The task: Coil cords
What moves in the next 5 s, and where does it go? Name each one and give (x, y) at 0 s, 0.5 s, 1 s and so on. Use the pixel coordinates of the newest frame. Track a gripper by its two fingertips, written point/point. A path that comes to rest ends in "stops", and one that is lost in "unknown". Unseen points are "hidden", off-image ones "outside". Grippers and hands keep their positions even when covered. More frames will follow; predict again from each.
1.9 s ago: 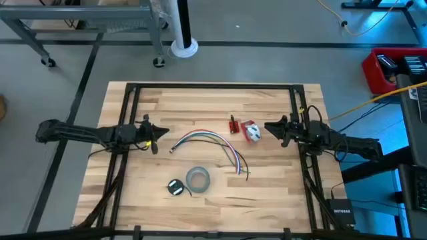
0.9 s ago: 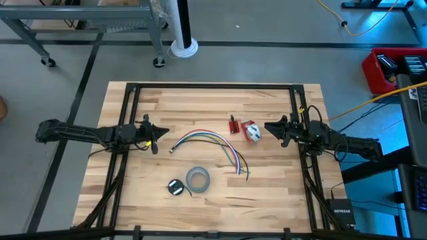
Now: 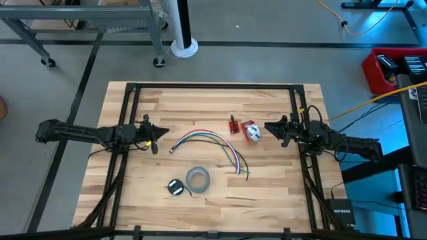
robot's right gripper: (264, 126)/(264, 124) (268, 125)/(267, 124) (252, 124)/(252, 123) (208, 146)/(209, 144) (192, 171)/(193, 168) (185, 184)/(187, 180) (188, 181)/(190, 176) (194, 171)/(196, 166) (199, 177)/(201, 172) (203, 173)/(205, 168) (204, 174)/(206, 169)

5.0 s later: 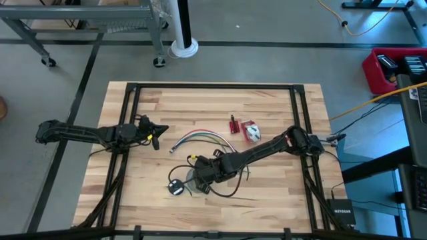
gray tape roll: (197, 179) (199, 170) (200, 160) (201, 152) (201, 150) stops
robot's left gripper: (169, 127)/(169, 127) (169, 127)/(169, 127) (169, 127)/(169, 127) (169, 127)/(169, 127) (169, 127)/(169, 127) (170, 131)/(170, 131) (164, 152)/(164, 152) (159, 164)/(159, 164) (163, 175)/(163, 175) (162, 174)/(164, 176) (163, 182)/(165, 184)
robot's right gripper: (204, 174)/(206, 169) (203, 173)/(206, 168) (206, 162)/(208, 159) (206, 142)/(208, 140) (204, 145)/(210, 140) (204, 141)/(212, 134) (201, 151)/(209, 143) (206, 163)/(214, 154) (214, 162)/(222, 152) (215, 161)/(223, 152) (221, 170)/(229, 161)

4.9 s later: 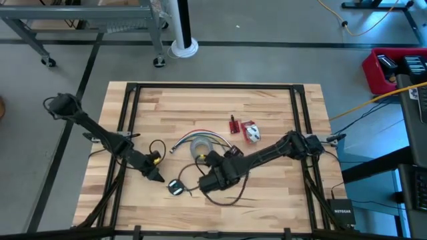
black wire spool: (175, 187) (175, 187) (175, 187) (175, 187) (176, 187) (177, 186) (179, 185) (180, 188) (182, 191) stops
green wire: (188, 191) (188, 191) (188, 191) (188, 191) (188, 191) (189, 186) (190, 180) (190, 183) stops
robot's left gripper: (163, 180)/(164, 182) (164, 181)/(166, 184) (168, 179)/(169, 181) (169, 180)/(171, 182) (167, 185)/(169, 187) (172, 190)/(173, 192) (175, 190)/(175, 190) (179, 194)/(179, 194) (178, 198)/(178, 198) stops
robot's right gripper: (217, 168)/(225, 159) (240, 170)/(250, 162) (242, 174)/(249, 172) (223, 182)/(228, 182) (207, 184)/(213, 183) (197, 193)/(203, 192) (194, 186)/(200, 185) (191, 183)/(196, 181) (193, 185)/(199, 181) (194, 188)/(199, 184) (195, 189)/(197, 187)

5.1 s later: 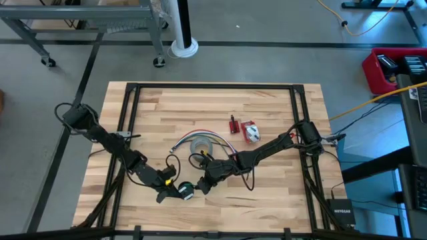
black wire spool: (186, 191) (186, 192) (185, 195) (183, 198) (185, 198) (191, 195) (192, 190) (181, 192) (171, 194) (167, 194) (175, 183)
green wire: (190, 184) (189, 184) (188, 186) (186, 186) (184, 184) (183, 182) (185, 180) (183, 180) (182, 180) (178, 175) (177, 166)
robot's left gripper: (181, 197)/(181, 197) (182, 200)/(182, 200) (178, 203)/(178, 203) (177, 207)/(177, 207) (179, 206)/(179, 206) (185, 203)/(185, 203) (190, 195)/(190, 195) (180, 187)/(180, 187) (162, 195)/(162, 195) (159, 205)/(159, 205) (172, 192)/(172, 192)
robot's right gripper: (194, 188)/(195, 187) (190, 184)/(190, 184) (191, 186)/(191, 186) (189, 183)/(189, 183) (186, 179)/(186, 179) (184, 175)/(184, 175) (188, 183)/(188, 182) (198, 197)/(198, 197) (198, 189)/(198, 189) (190, 159)/(190, 158) (187, 155)/(187, 155)

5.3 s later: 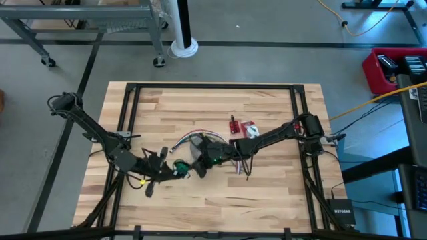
black wire spool: (181, 169) (178, 163) (167, 156) (159, 167) (161, 185) (169, 204) (173, 192) (179, 174) (173, 165) (161, 154) (157, 164)
green wire: (183, 164) (189, 174) (191, 174) (188, 171) (190, 162) (182, 168) (186, 167) (195, 171) (196, 172) (193, 165) (191, 157)
robot's left gripper: (180, 178)/(180, 178) (177, 171)/(177, 171) (166, 160)/(166, 160) (152, 175)/(152, 175) (157, 192)/(157, 192) (163, 212)/(163, 212) (170, 201)/(170, 201) (179, 182)/(179, 182) (178, 171)/(178, 171) (160, 160)/(160, 160) (155, 174)/(155, 174)
robot's right gripper: (189, 168)/(189, 168) (200, 181)/(200, 181) (212, 188)/(212, 188) (219, 180)/(219, 180) (216, 150)/(216, 149) (206, 138)/(206, 138) (204, 146)/(205, 146) (206, 169)/(206, 169) (215, 176)/(215, 176) (226, 175)/(226, 175) (227, 156)/(227, 155)

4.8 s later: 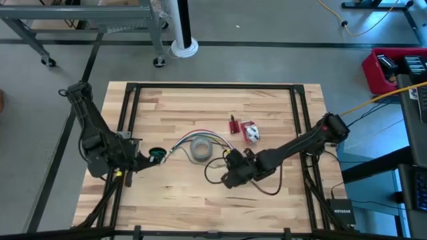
black wire spool: (157, 155) (156, 176) (161, 196) (167, 206) (174, 211) (185, 193) (184, 180) (164, 188) (153, 196) (150, 200) (148, 197)
green wire: (193, 159) (189, 154) (185, 153) (184, 156) (185, 163) (192, 183) (197, 191) (197, 182) (193, 174) (188, 168) (183, 162)
robot's left gripper: (157, 164)/(157, 164) (153, 184)/(153, 184) (156, 204)/(156, 204) (164, 221)/(164, 221) (169, 217)/(169, 217) (186, 196)/(186, 196) (181, 187)/(181, 187) (158, 192)/(158, 192) (142, 204)/(142, 204) (146, 205)/(146, 205) (149, 202)/(149, 202)
robot's right gripper: (227, 167)/(228, 166) (226, 139)/(226, 139) (215, 124)/(215, 124) (210, 111)/(210, 111) (204, 128)/(204, 128) (204, 162)/(204, 162) (220, 174)/(221, 174) (232, 170)/(233, 169) (234, 153)/(235, 153) (229, 142)/(229, 142) (216, 133)/(216, 133)

